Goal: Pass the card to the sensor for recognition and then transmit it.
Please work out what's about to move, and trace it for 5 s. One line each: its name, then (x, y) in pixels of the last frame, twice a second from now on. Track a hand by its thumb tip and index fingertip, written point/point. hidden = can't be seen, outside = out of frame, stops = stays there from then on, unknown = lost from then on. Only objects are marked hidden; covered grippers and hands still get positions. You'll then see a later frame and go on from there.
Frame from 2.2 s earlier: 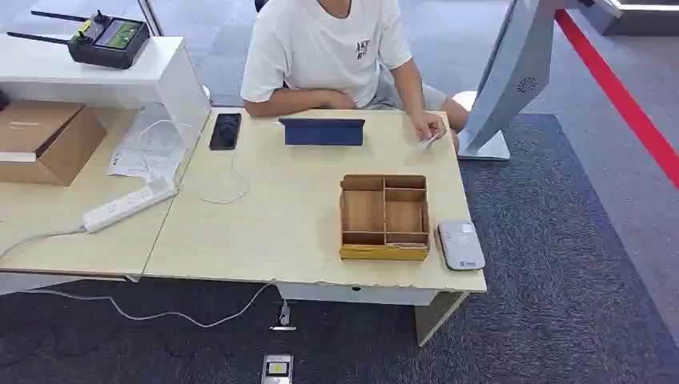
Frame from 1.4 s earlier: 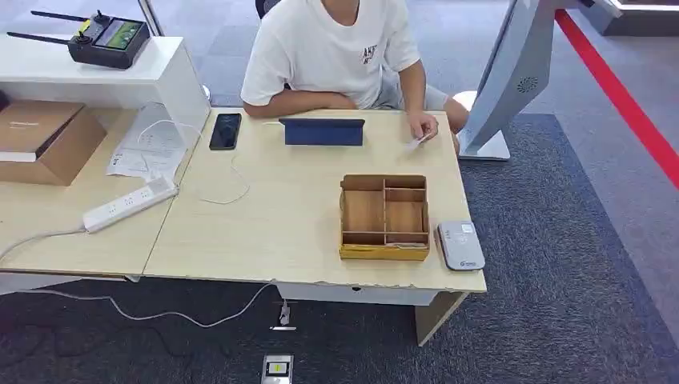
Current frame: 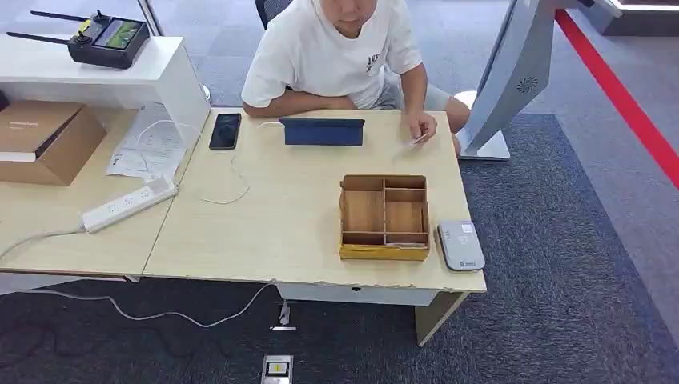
white photo ID card: (419, 140) (420, 140) (420, 140) (420, 140) (420, 140) (420, 140) (420, 141) (420, 141) (459, 133) (508, 123) (557, 113)
five-fingered robot hand: outside outside outside outside outside (488, 373)/(495, 351) (507, 342)/(518, 332) (507, 328)/(538, 323) (526, 297)/(578, 293) (549, 261)/(622, 258) (572, 226)/(667, 222)
human hand on the right: (417, 136)/(424, 138) (418, 136)/(426, 137) (419, 136)/(426, 137) (419, 136)/(426, 137) (419, 135)/(427, 136) (419, 135)/(428, 136) (419, 135)/(428, 137) (420, 136)/(428, 136) (457, 125)/(466, 124) (503, 112)/(512, 108) (549, 99)/(558, 93)

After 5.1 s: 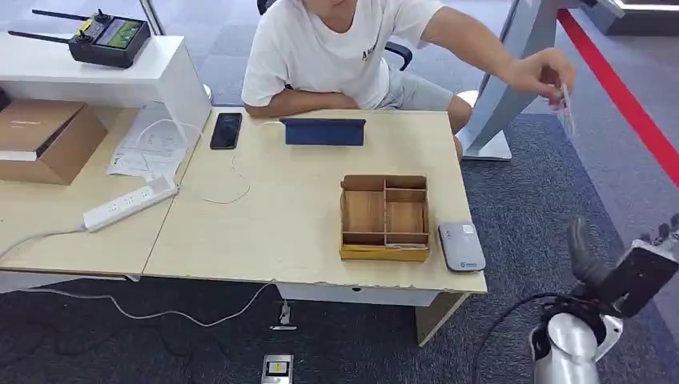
white photo ID card: (567, 111) (557, 112) (515, 148) (473, 160) (432, 163) (432, 165) (440, 172) (440, 181) (442, 197) (449, 219) (456, 240)
five-fingered robot hand: (577, 219)/(676, 215) (573, 211)/(675, 239) (519, 209)/(602, 142) (476, 198)/(536, 112) (439, 185)/(476, 105) (434, 183)/(454, 120) (438, 182)/(439, 151) (437, 186)/(427, 172) (442, 203)/(432, 188) (454, 224)/(446, 211) (466, 246)/(459, 233)
human hand on the right: (558, 97)/(568, 90) (544, 94)/(553, 92) (501, 120)/(511, 125) (467, 130)/(469, 137) (436, 136)/(429, 143) (435, 142)/(427, 149) (437, 137)/(427, 147) (442, 153)/(442, 161) (446, 167)/(454, 172) stops

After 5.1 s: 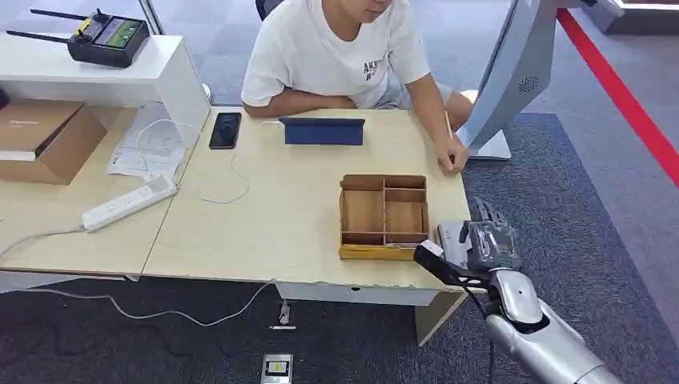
white photo ID card: (457, 244) (459, 247) (461, 250) (470, 245) (481, 238) (491, 231) (481, 182) (454, 144) (421, 137) (428, 140) (435, 142)
five-fingered robot hand: (468, 250)/(462, 238) (470, 256)/(463, 245) (473, 261)/(465, 252) (476, 255)/(469, 246) (480, 247)/(473, 237) (484, 238)/(477, 228) (472, 192)/(464, 177) (447, 155)/(438, 137) (409, 152)/(404, 131) (383, 175)/(391, 132) (356, 197)/(379, 134)
human hand on the right: (448, 168)/(457, 169) (447, 168)/(457, 169) (447, 168)/(456, 169) (447, 167)/(457, 168) (448, 166)/(457, 168) (449, 166)/(458, 168) (449, 151)/(461, 151) (436, 134)/(448, 133) (410, 122)/(422, 126) (424, 130)/(439, 137) (437, 137)/(457, 148)

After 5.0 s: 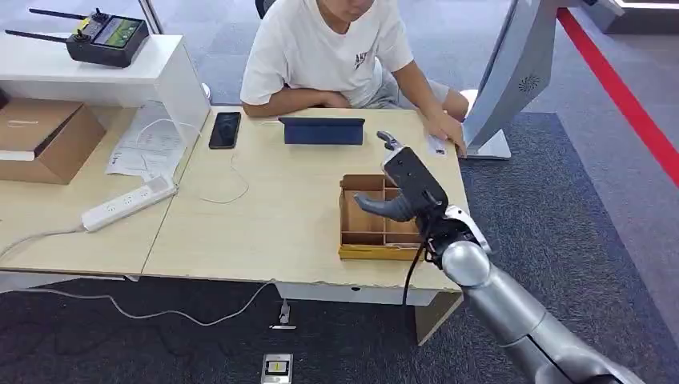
five-fingered robot hand: (356, 197)/(379, 134) (383, 232)/(391, 168) (397, 256)/(398, 193) (391, 264)/(397, 204) (390, 268)/(397, 208) (398, 266)/(407, 209) (400, 264)/(410, 208) (401, 263)/(411, 207) (401, 262)/(411, 206) (402, 262)/(411, 208) (406, 257)/(407, 227)
human hand on the right: (437, 137)/(457, 148) (427, 134)/(452, 147) stops

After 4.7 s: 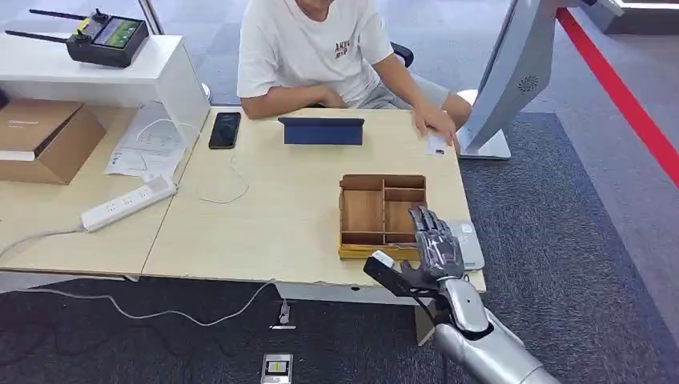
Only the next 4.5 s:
pale beige card: (405, 245) (412, 243) (414, 221) (417, 199) (420, 177) (393, 130) hidden hidden hidden hidden
five-fingered robot hand: (403, 262)/(411, 209) (408, 254)/(405, 240) (414, 231)/(410, 216) (420, 208)/(414, 192) (426, 186)/(419, 169) (397, 138)/(389, 124) (386, 129)/(380, 117) (371, 131)/(376, 69) (408, 163)/(437, 104) (449, 195)/(499, 148)
human hand on the right: (423, 134)/(450, 143) (424, 134)/(449, 143) (416, 152)/(437, 158) (407, 171)/(425, 173) (399, 190)/(414, 188) (387, 123)/(400, 126) (383, 109)/(396, 114) (373, 100)/(382, 102) (368, 103)/(376, 106) (364, 108)/(372, 111)
human hand on the left: (337, 100)/(346, 108) (337, 100)/(346, 108) (337, 100)/(346, 108) (337, 100)/(346, 108) (337, 101)/(346, 108) (337, 100)/(346, 107) (336, 99)/(345, 107) (339, 99)/(347, 107) (311, 95)/(317, 94) (283, 91)/(285, 82)

